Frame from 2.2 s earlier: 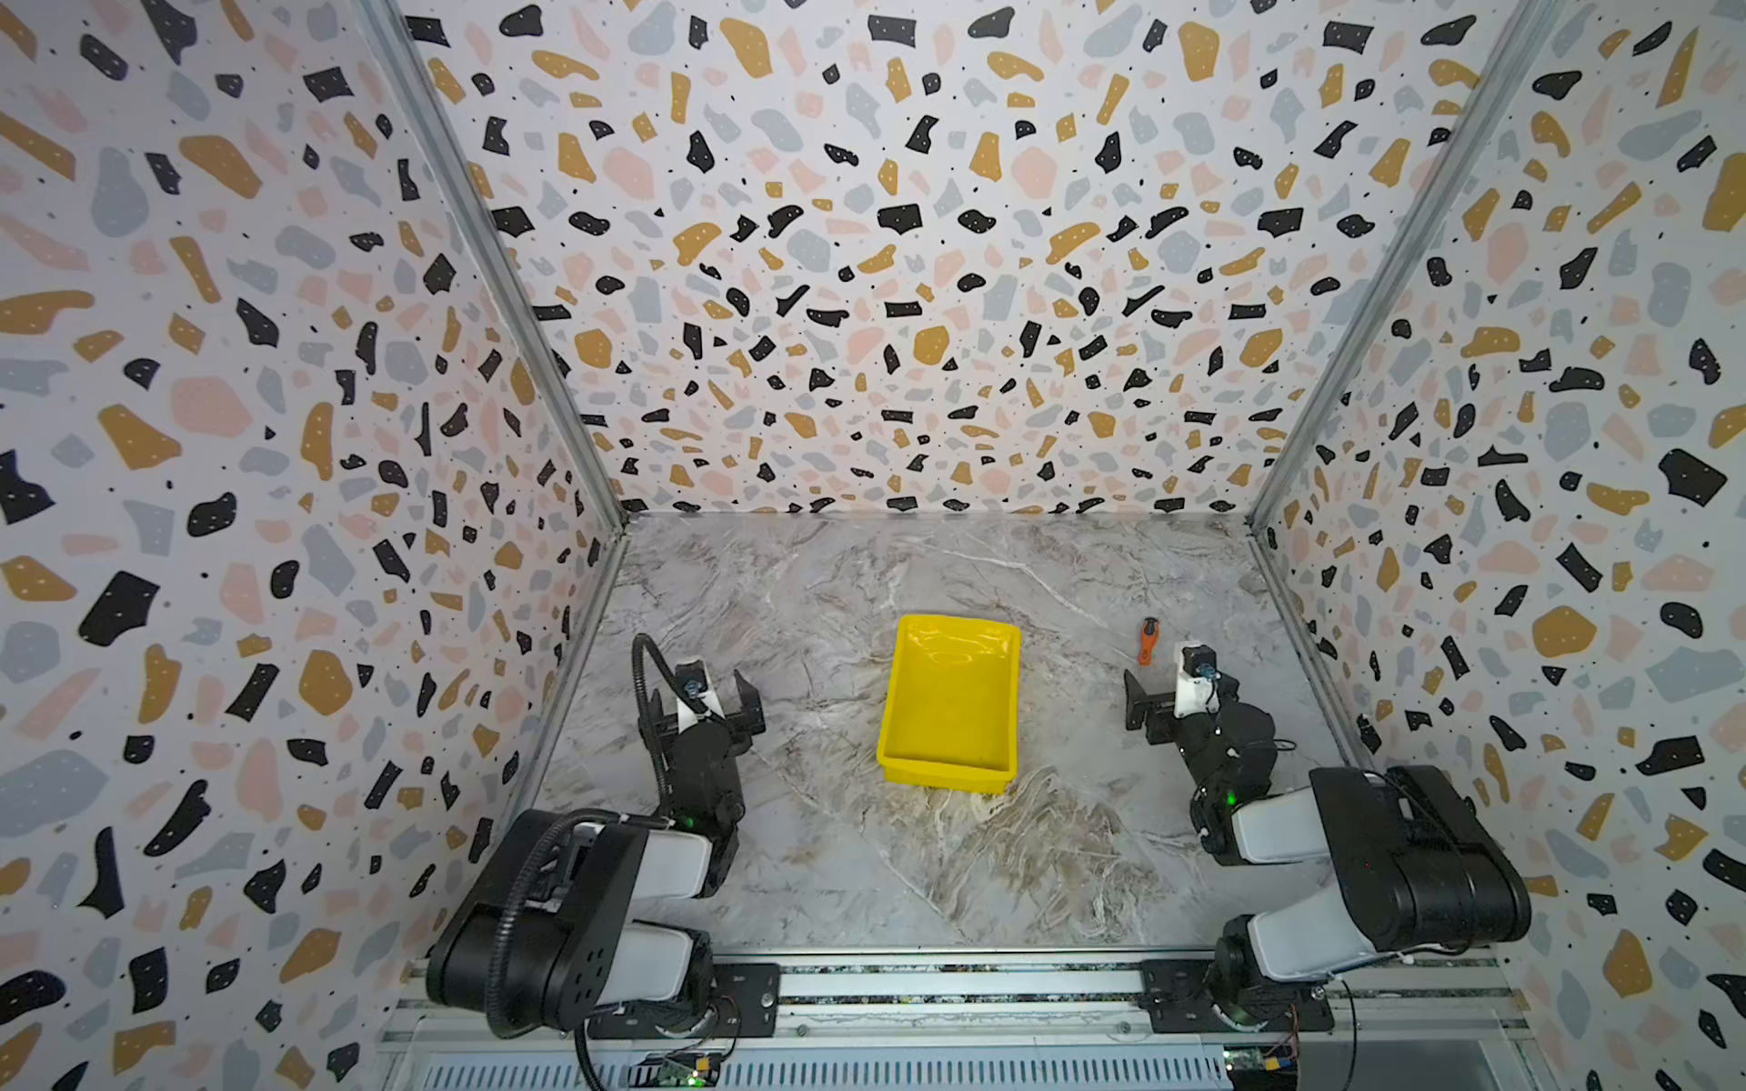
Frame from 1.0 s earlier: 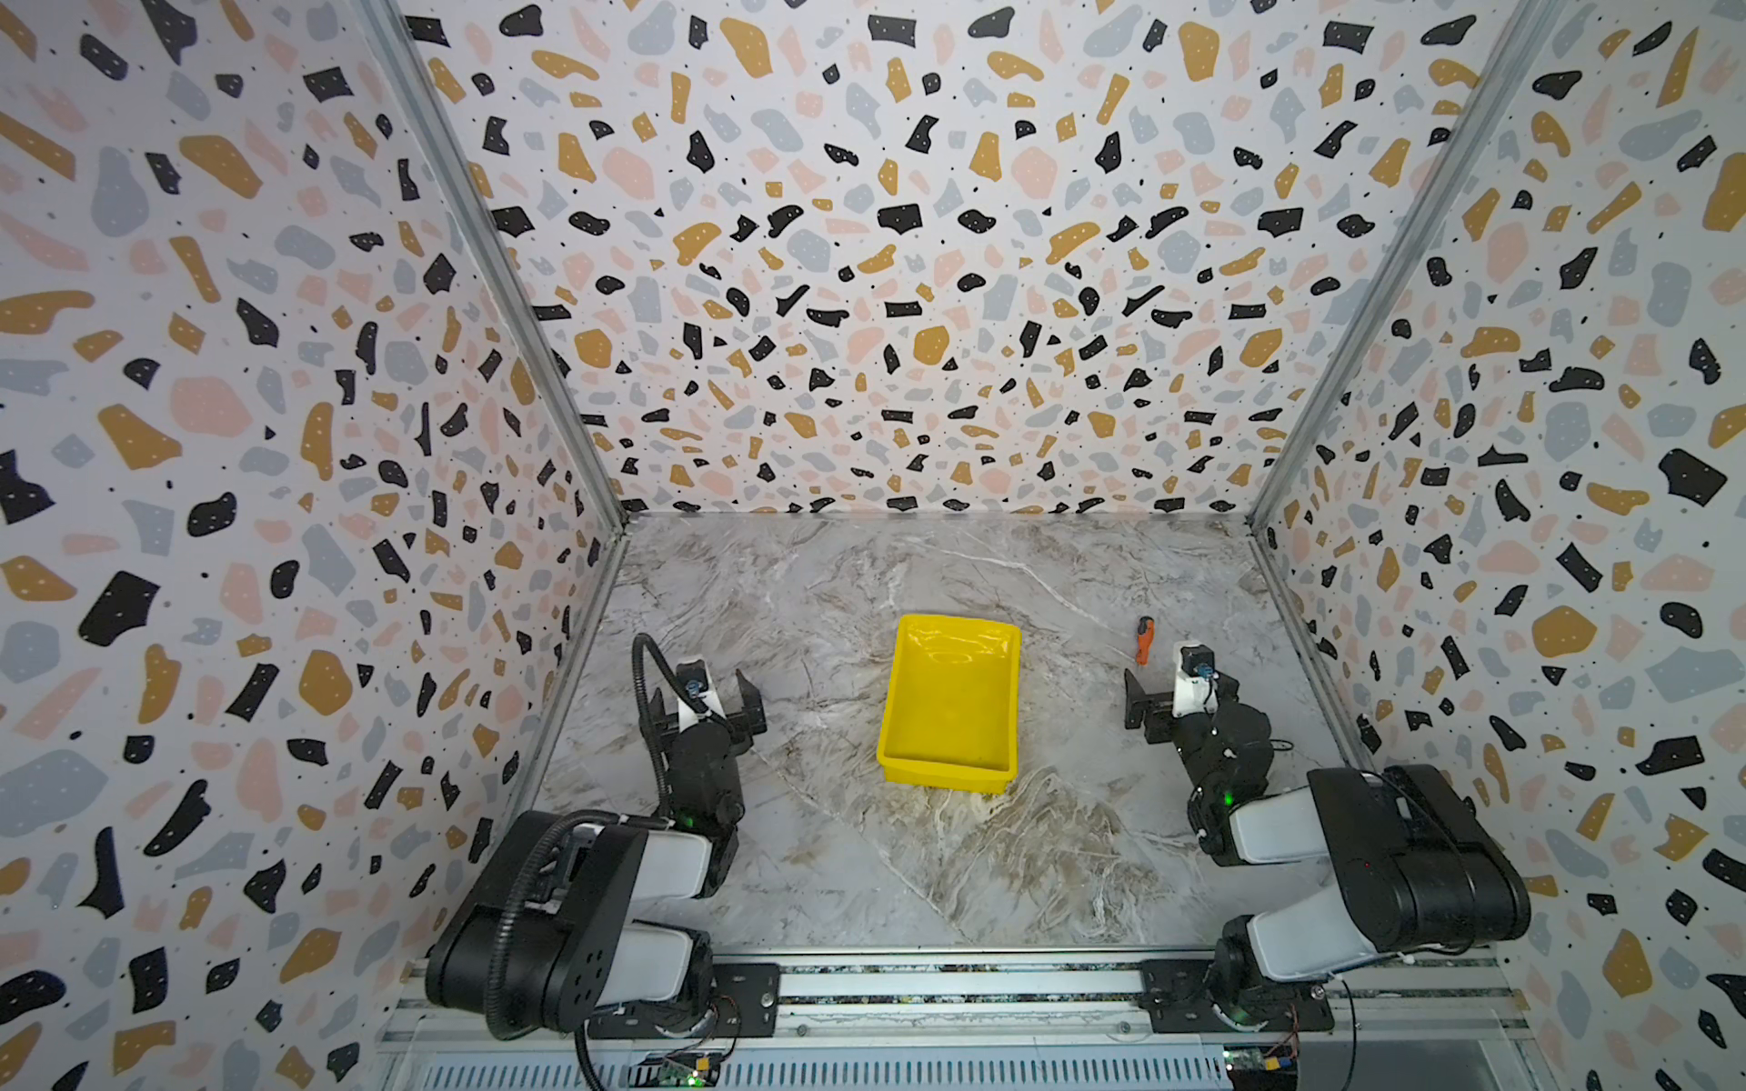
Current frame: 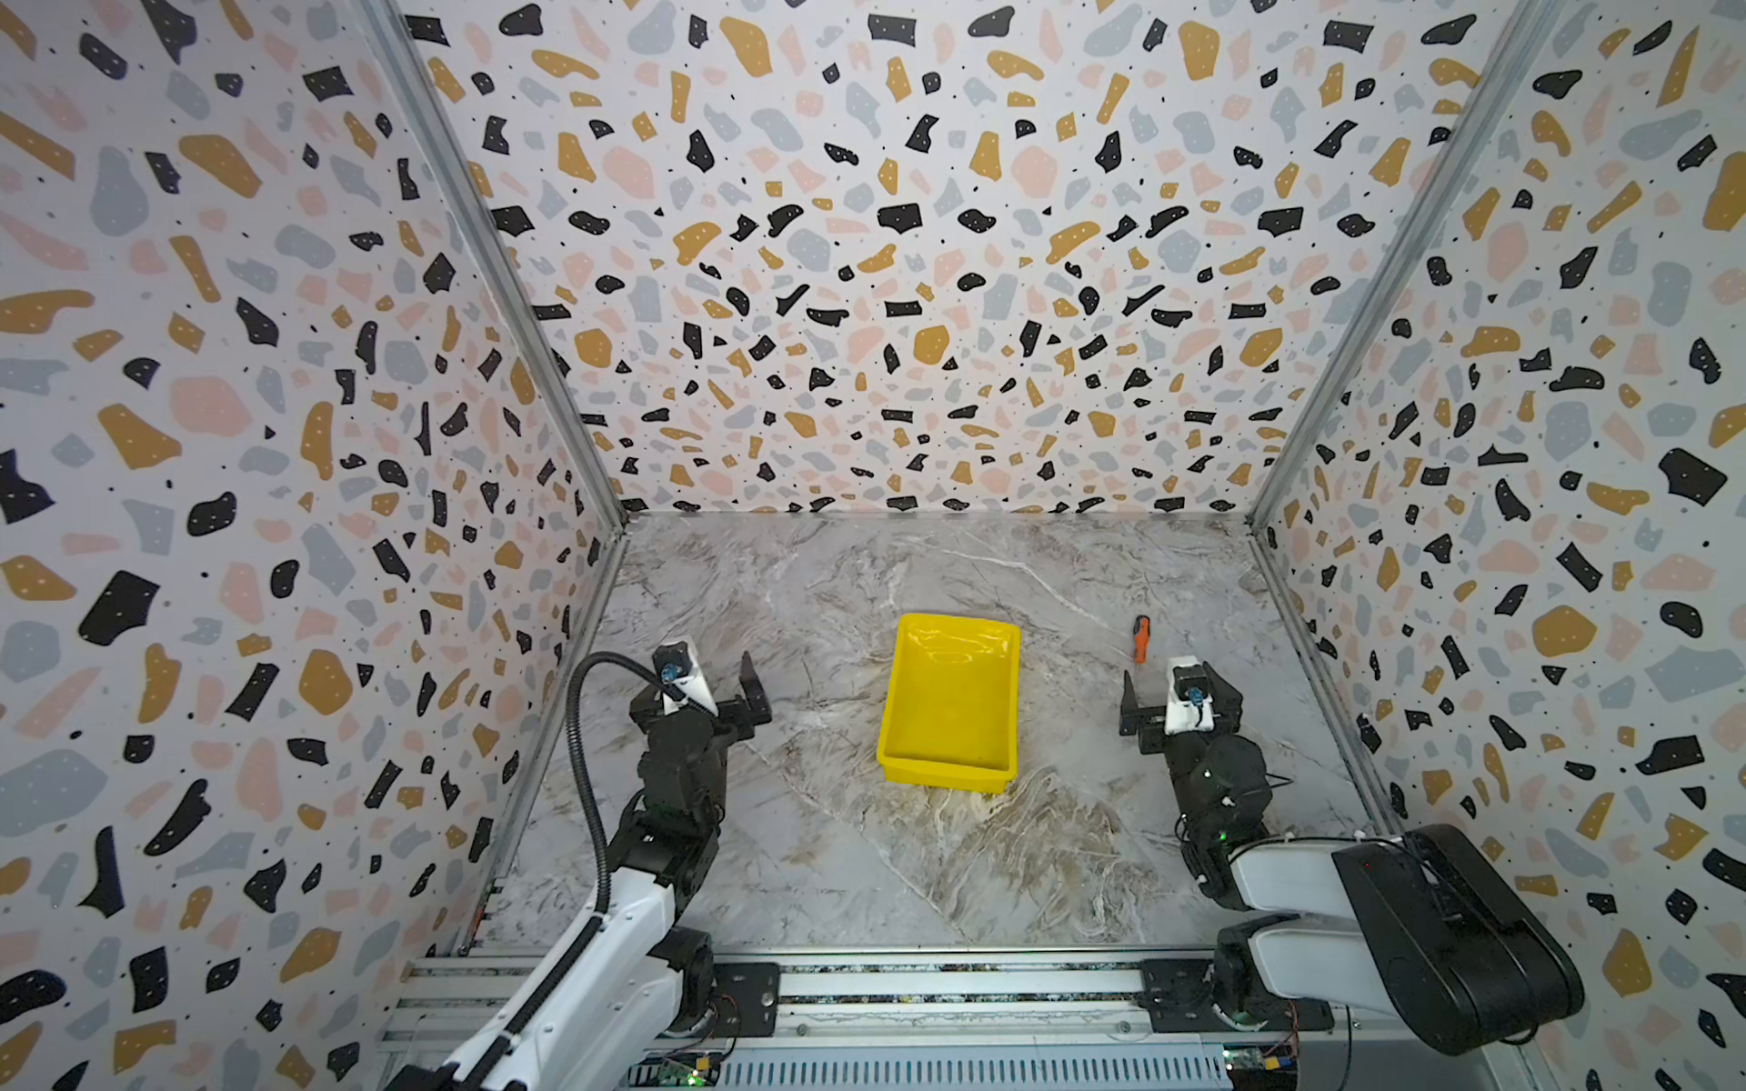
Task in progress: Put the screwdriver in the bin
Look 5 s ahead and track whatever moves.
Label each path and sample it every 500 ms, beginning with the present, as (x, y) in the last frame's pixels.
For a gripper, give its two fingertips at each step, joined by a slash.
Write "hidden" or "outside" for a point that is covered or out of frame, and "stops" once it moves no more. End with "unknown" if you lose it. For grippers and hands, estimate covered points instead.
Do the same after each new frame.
orange-handled screwdriver: (1140, 652) (1140, 652) (1140, 652) (1140, 652) (1140, 652) (1140, 652) (1140, 652) (1139, 653) (1134, 665) (1121, 701) hidden
left gripper: (658, 668)/(747, 655) (658, 693)/(741, 673) (655, 716)/(732, 686) (645, 732)/(721, 701) (641, 736)/(715, 701) (641, 736)/(716, 701) (666, 725)/(744, 700) stops
right gripper: (1127, 674)/(1209, 668) (1134, 691)/(1212, 684) (1145, 716)/(1216, 710) (1145, 712)/(1209, 713) (1168, 668)/(1210, 675) (1132, 623)/(1157, 594) (1114, 628)/(1147, 612) (1115, 632)/(1147, 631) (1117, 646)/(1141, 650) (1073, 682)/(1094, 682) (989, 682)/(1005, 679)

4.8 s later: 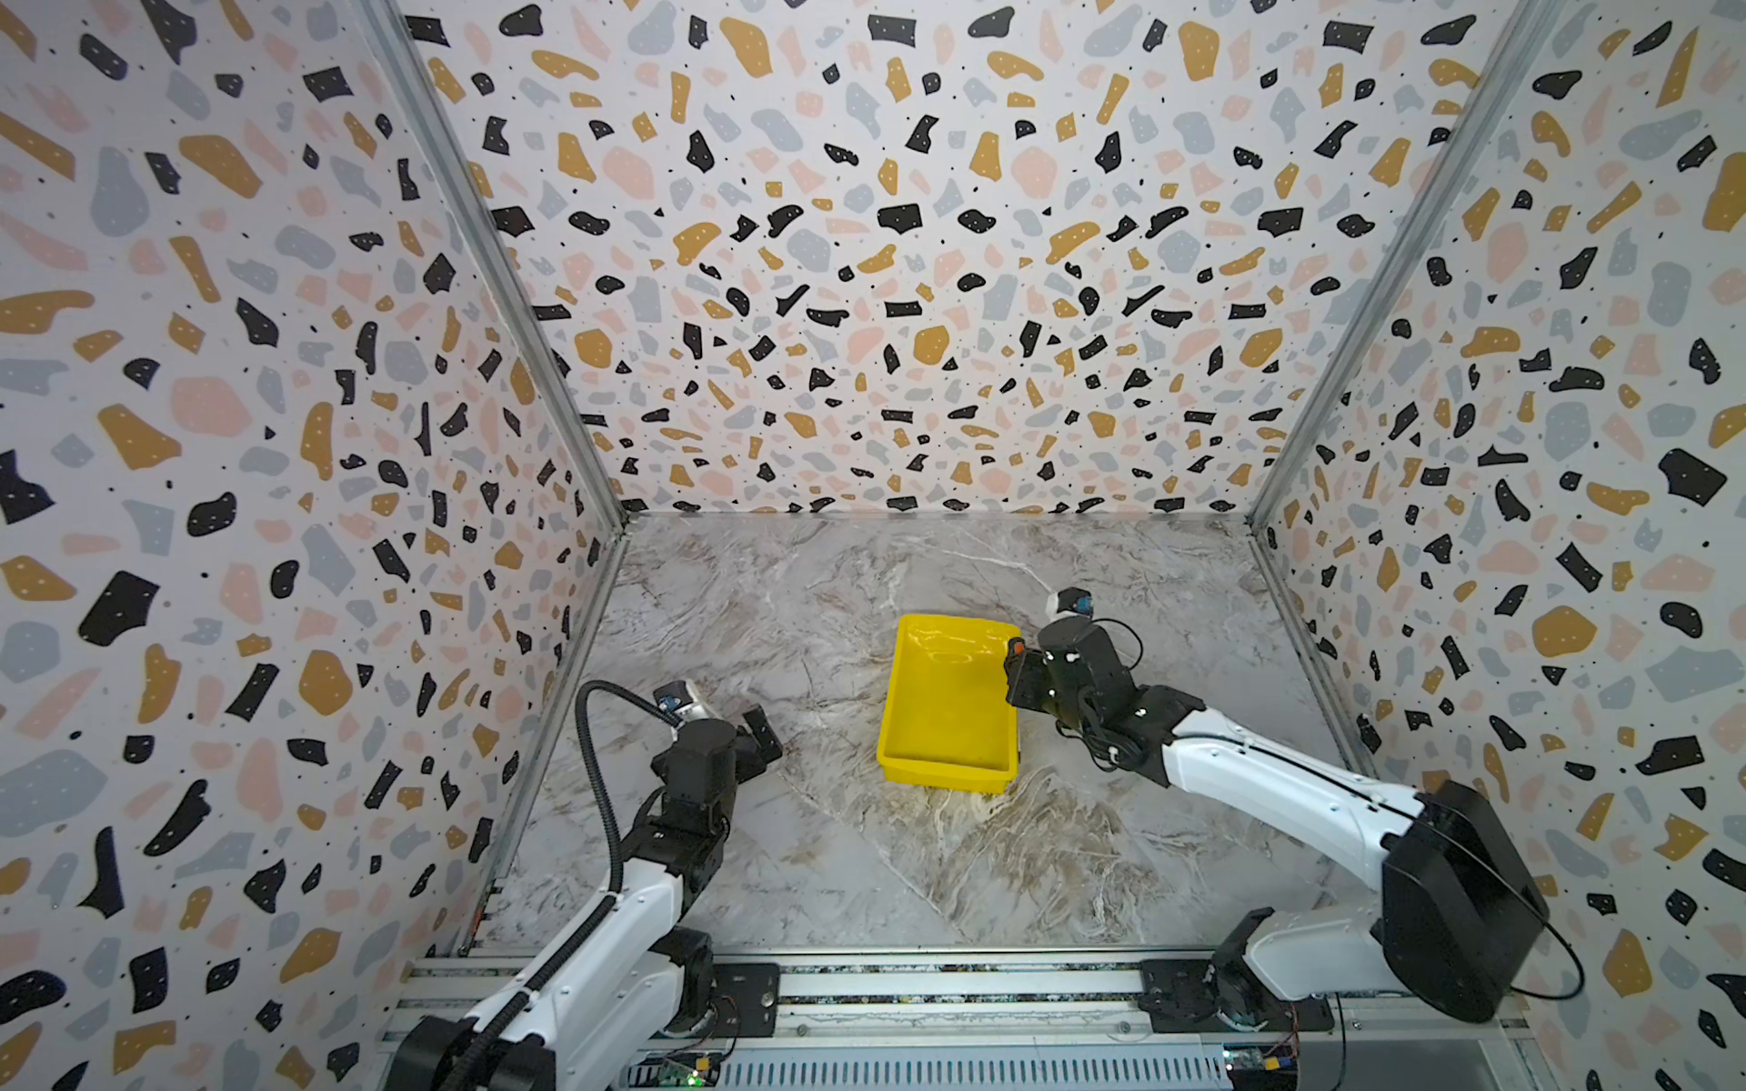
orange-handled screwdriver: hidden (966, 709) (949, 706) (933, 704) (913, 702) stops
right gripper: (1007, 682)/(1020, 676) (955, 682)/(974, 685) (938, 676)/(958, 687) (936, 674)/(958, 690) (938, 663)/(962, 686) (1018, 639)/(1036, 665) (1176, 678)/(1199, 704) (1165, 661)/(1209, 682) (1144, 661)/(1217, 667) (1139, 676)/(1219, 678) (1132, 675)/(1217, 676)

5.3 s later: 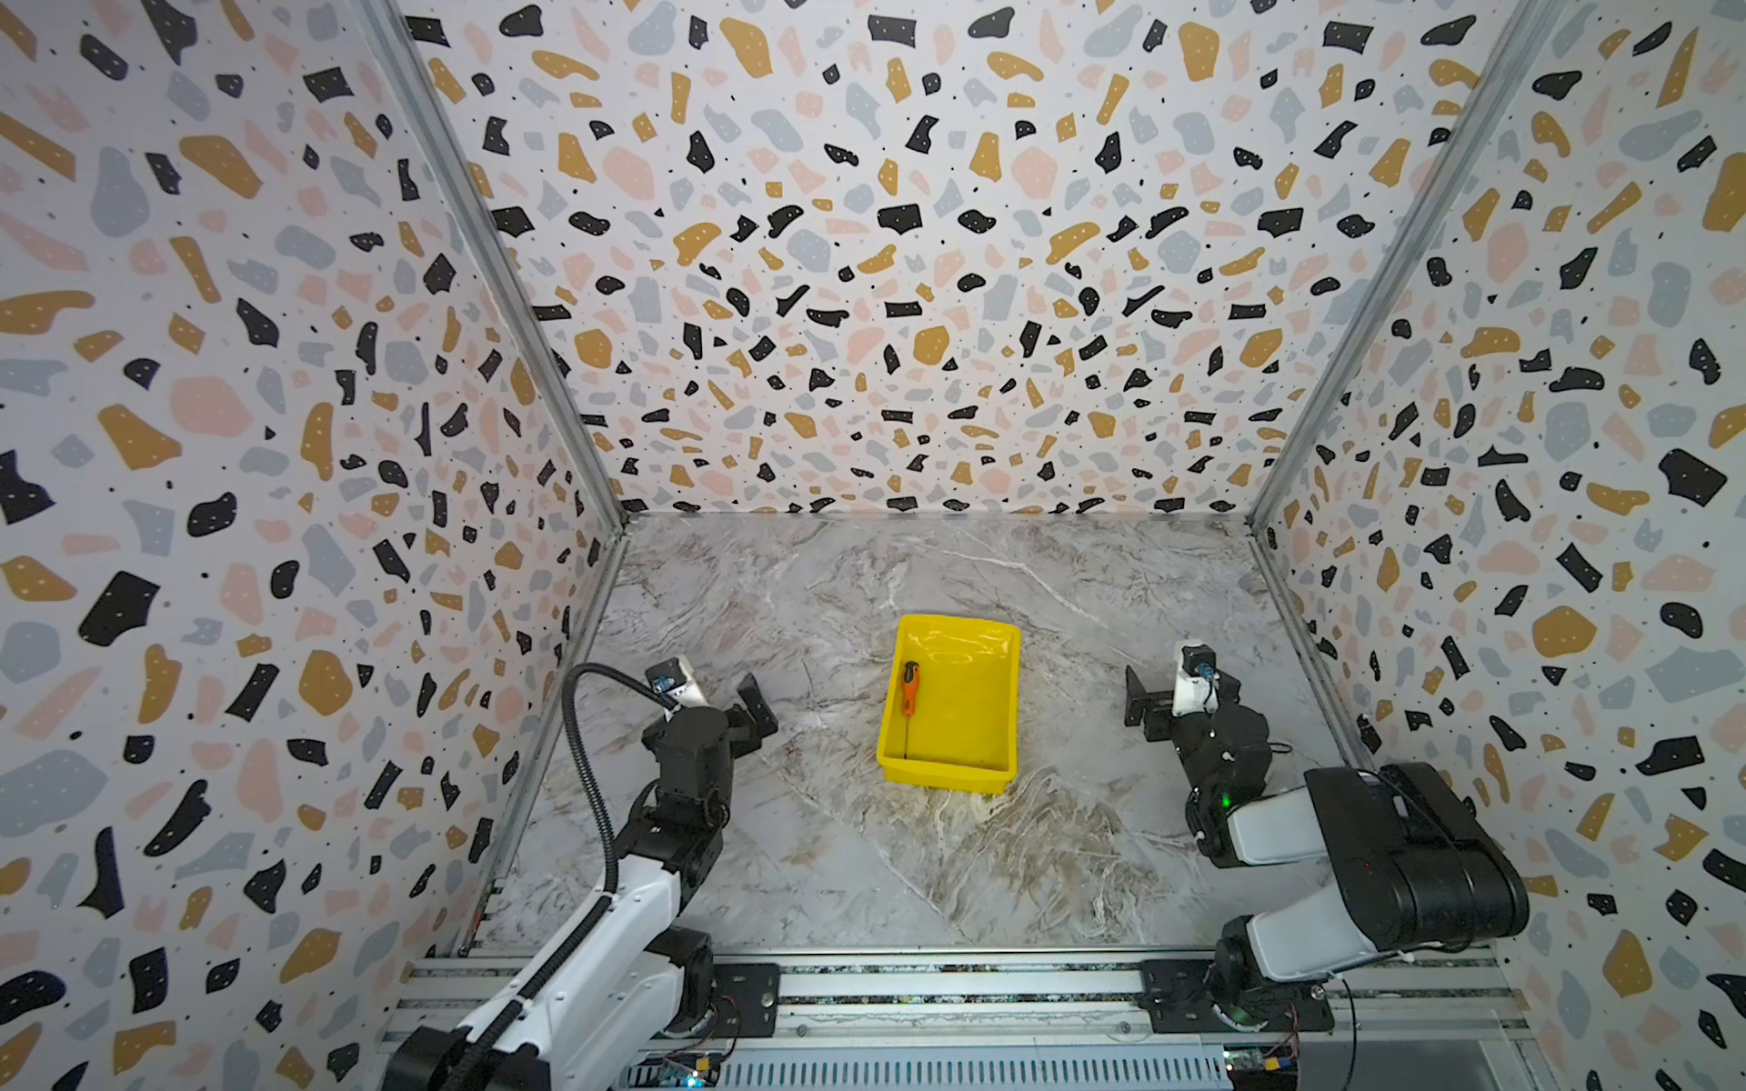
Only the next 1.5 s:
left gripper: (668, 693)/(750, 674) (651, 709)/(733, 690) (628, 728)/(707, 694) (646, 705)/(727, 682)

